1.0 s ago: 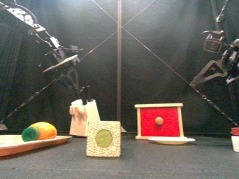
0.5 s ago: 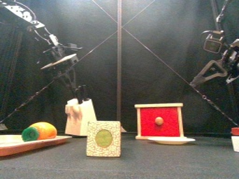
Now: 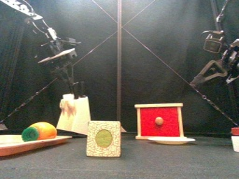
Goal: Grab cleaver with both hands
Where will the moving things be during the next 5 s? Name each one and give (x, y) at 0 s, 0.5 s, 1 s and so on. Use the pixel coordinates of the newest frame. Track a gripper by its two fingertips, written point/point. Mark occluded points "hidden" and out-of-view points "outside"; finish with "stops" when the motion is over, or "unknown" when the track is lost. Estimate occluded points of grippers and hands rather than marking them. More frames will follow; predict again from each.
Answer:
white cleaver with black handle: (69, 104) (69, 101) (70, 91) (65, 77) (66, 70) (70, 66) (79, 66) (79, 65) (77, 65) (75, 64) (75, 63)
wooden knife block: (74, 115) (76, 116) (80, 118) stops
left gripper: (70, 86)/(73, 85) (69, 83)/(72, 82) (69, 72)/(72, 71) (61, 56)/(65, 55) (62, 46)/(66, 44) (64, 38)/(67, 37) (67, 33)/(68, 35) (64, 34)/(65, 36) (59, 36)/(61, 38) (55, 37)/(57, 39) (54, 36)/(56, 38)
right gripper: (190, 84)/(192, 86) (190, 84)/(192, 86) (190, 84)/(192, 86) (190, 83)/(192, 85) (188, 81)/(190, 83) (182, 73)/(184, 75) (168, 54)/(169, 57) (157, 48)/(158, 50) (147, 45)/(148, 47) (137, 42)/(138, 44) (135, 45)/(136, 47)

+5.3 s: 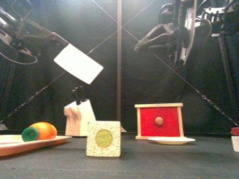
white cleaver with black handle: (76, 61) (75, 63) (74, 65) (75, 64) (77, 56) (77, 55) (77, 55) (78, 55) (78, 55) (77, 59) (75, 68)
left gripper: (54, 35)/(56, 37) (53, 37)/(55, 40) (53, 39)/(55, 41) (53, 38)/(55, 40) (54, 34)/(56, 36) (55, 33)/(56, 35) (55, 33)/(57, 35) (55, 33)/(57, 35) (55, 33)/(57, 36) (52, 41)/(54, 44) (43, 63)/(45, 67)
right gripper: (135, 47)/(136, 50) (131, 64)/(133, 66) (128, 58)/(129, 60) (123, 41)/(124, 58) (113, 44)/(113, 62) (100, 49)/(103, 67) (93, 53)/(99, 72) (89, 59)/(96, 75) (89, 66)/(94, 71) (89, 68)/(92, 69) (91, 71)/(94, 72)

